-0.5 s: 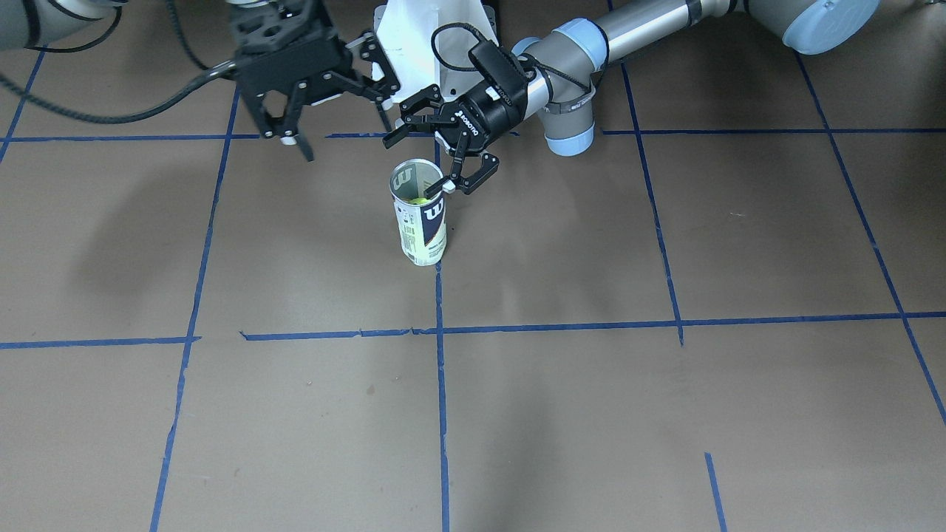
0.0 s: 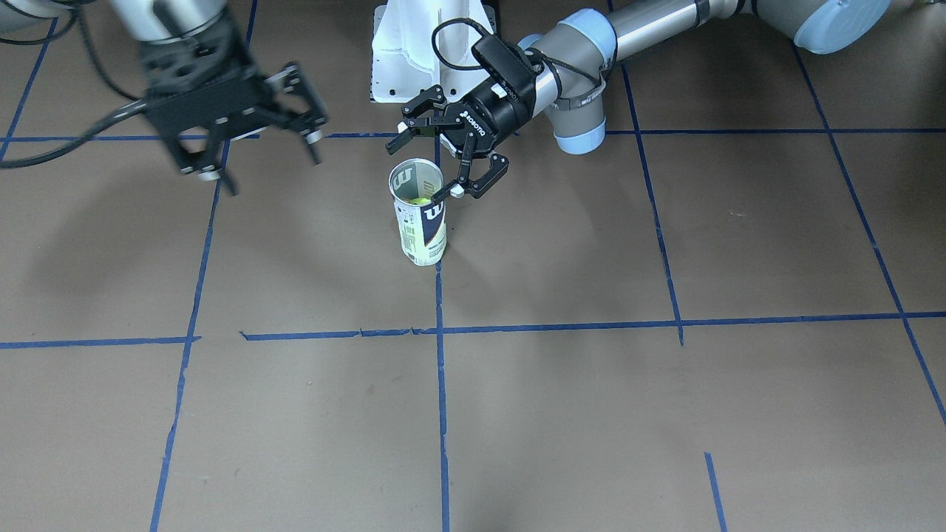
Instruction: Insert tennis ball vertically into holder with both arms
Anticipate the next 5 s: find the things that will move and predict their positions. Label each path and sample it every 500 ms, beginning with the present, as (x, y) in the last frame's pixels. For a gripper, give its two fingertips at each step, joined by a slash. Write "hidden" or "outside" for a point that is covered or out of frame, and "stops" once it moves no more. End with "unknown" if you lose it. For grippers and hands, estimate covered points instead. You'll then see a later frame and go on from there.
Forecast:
robot's left gripper: (430, 206)/(386, 159) (452, 213)/(398, 173) (527, 258)/(469, 223) (620, 289)/(555, 260) (750, 297)/(675, 270) (919, 279)/(842, 270) outside/(919, 224) outside outside stops
robot's right gripper: (281, 174)/(203, 204) (139, 208)/(51, 243) (27, 217)/outside outside outside outside stops

